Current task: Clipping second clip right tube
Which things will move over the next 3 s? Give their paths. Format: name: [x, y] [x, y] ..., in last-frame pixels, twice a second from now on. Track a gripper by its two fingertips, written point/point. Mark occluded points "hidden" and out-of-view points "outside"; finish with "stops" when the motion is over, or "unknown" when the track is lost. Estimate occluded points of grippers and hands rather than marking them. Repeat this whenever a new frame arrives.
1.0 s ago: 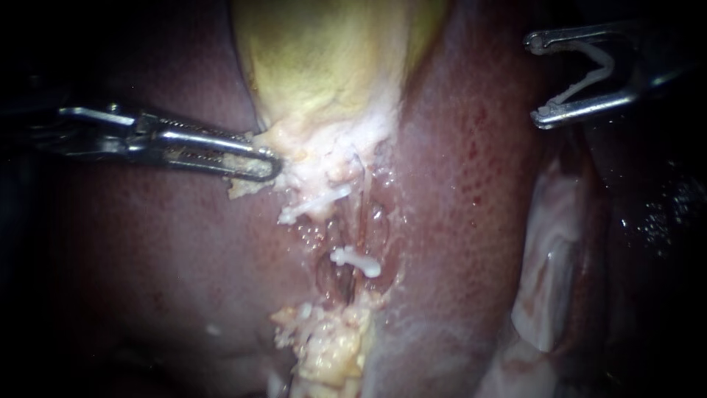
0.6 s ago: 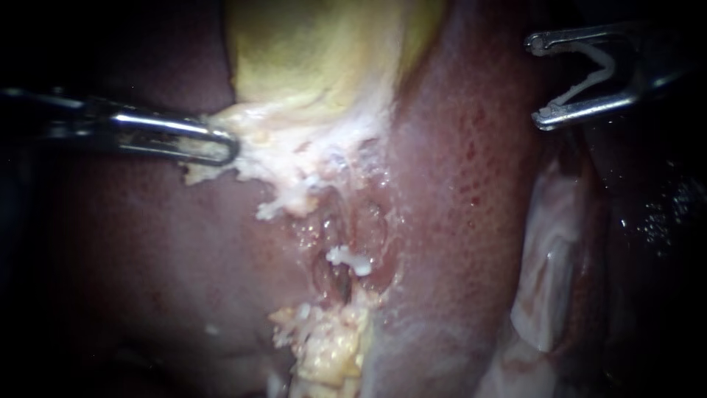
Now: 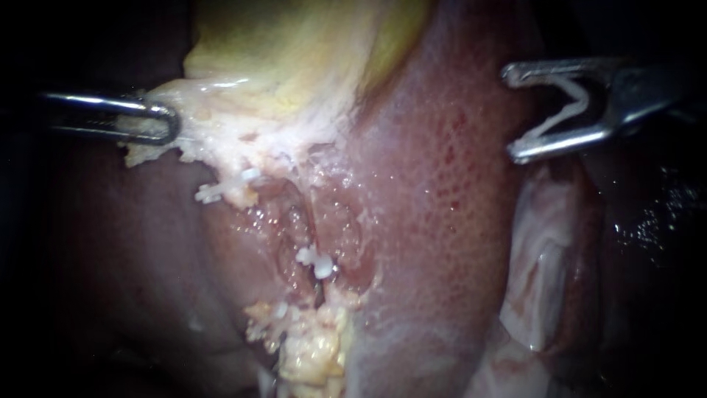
white surgical clip: [553, 109] [426, 229] [356, 259] [327, 251] [319, 253] [318, 266] [317, 273]
right gripper: [504, 74]/[511, 154] [388, 199]/[386, 266] [324, 231]/[318, 293] [298, 225]/[290, 283] [289, 230]/[278, 284] [283, 249]/[279, 298] [279, 260]/[279, 306]

